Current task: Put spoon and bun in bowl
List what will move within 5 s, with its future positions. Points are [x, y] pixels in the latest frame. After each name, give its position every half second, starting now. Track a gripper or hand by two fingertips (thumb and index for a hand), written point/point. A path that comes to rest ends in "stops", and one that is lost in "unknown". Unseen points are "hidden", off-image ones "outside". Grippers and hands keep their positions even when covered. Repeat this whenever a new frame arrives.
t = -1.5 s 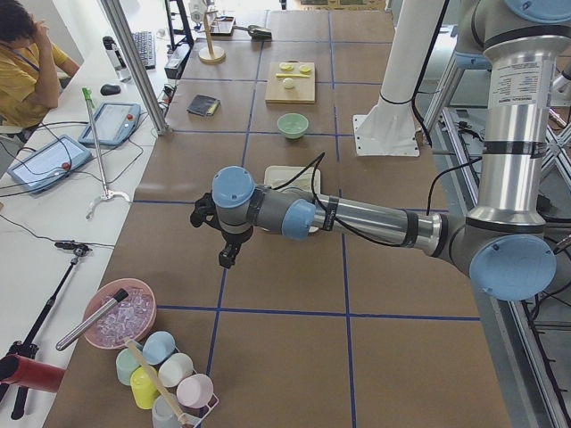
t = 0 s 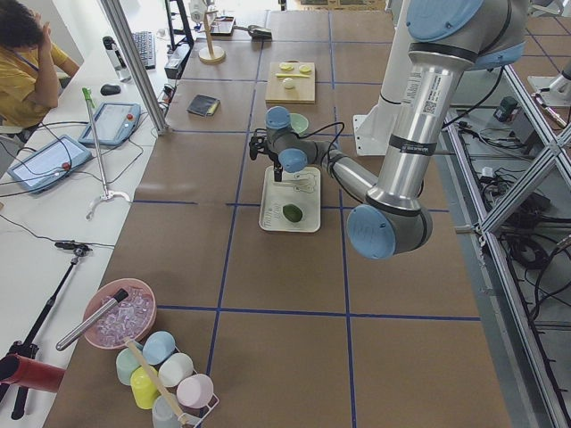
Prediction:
white spoon: [292, 184] [292, 184] [292, 183] [292, 178] [291, 165] [289, 143] [288, 132] [287, 124] [285, 125] hidden hidden
person's hand: [38, 29]/[37, 14] [40, 30]/[40, 18] [41, 32]/[43, 21] [38, 31]/[41, 21] [36, 30]/[40, 21] [33, 30]/[37, 19] [27, 29]/[31, 17] [25, 29]/[29, 18] [32, 32]/[38, 23] stops
robot's left gripper: [277, 181]/[279, 162] [283, 185]/[284, 171] [283, 186]/[284, 174] [283, 184]/[284, 181] [282, 168]/[282, 165] [276, 127]/[277, 123] [276, 121]/[276, 118] [276, 125]/[275, 120] [269, 135]/[271, 119] [249, 153]/[258, 138] [242, 164]/[253, 148]
robot's right gripper: [285, 12]/[282, 6] [285, 13]/[283, 7] [285, 13]/[283, 7] [285, 13]/[283, 7] [285, 13]/[283, 7] [285, 15]/[283, 10] [286, 16]/[283, 11] [286, 18]/[283, 14] [282, 23]/[280, 19] [283, 50]/[282, 45] [291, 80]/[291, 72]

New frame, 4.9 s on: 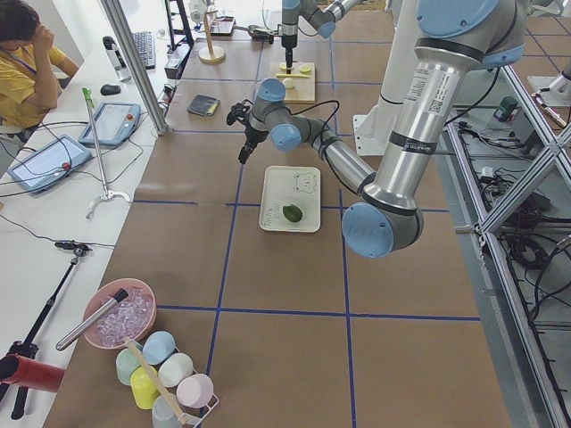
white bun: [288, 83] [288, 83] [288, 83] [288, 83] [288, 83] [288, 85] [293, 102] hidden hidden hidden [301, 127]
person's hand: [35, 35]/[40, 26] [36, 33]/[42, 22] [37, 31]/[43, 18] [37, 31]/[42, 20] [36, 32]/[40, 21] [35, 32]/[38, 23] [35, 31]/[38, 22] [28, 29]/[28, 19] [20, 26]/[17, 15] [14, 25]/[10, 15] [14, 28]/[11, 20]
robot's left gripper: [242, 163]/[253, 148] [242, 163]/[252, 147] [242, 163]/[253, 148] [242, 163]/[252, 147] [242, 163]/[253, 147] [242, 161]/[253, 146] [242, 161]/[253, 146] [241, 161]/[252, 145] [242, 162]/[252, 146] [243, 163]/[254, 147] [235, 183]/[248, 166]
robot's right gripper: [290, 75]/[289, 67] [293, 84]/[292, 75] [292, 88]/[291, 79] [290, 89]/[289, 81] [289, 87]/[288, 84] [286, 89]/[286, 88] [292, 106]/[293, 105] [293, 115]/[295, 113] [293, 116]/[295, 113] [286, 106]/[290, 102] [277, 76]/[280, 70]

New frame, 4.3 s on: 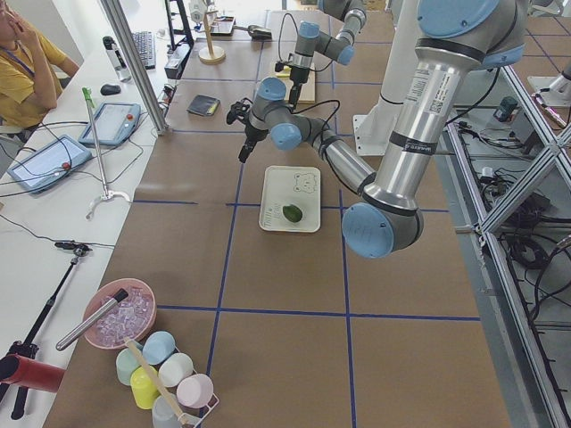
robot's left gripper: [242, 162]/[253, 146] [241, 173]/[252, 157] [235, 209]/[246, 189] [234, 248]/[247, 224] [239, 259]/[250, 232] [247, 273]/[256, 244] [255, 287]/[261, 258] [252, 290]/[261, 260] [243, 297]/[254, 268] stops
robot's right gripper: [291, 113]/[293, 110] [279, 89]/[283, 83] [275, 57]/[276, 51] [274, 33]/[273, 26] [278, 20]/[276, 14] [278, 17]/[278, 10] stops

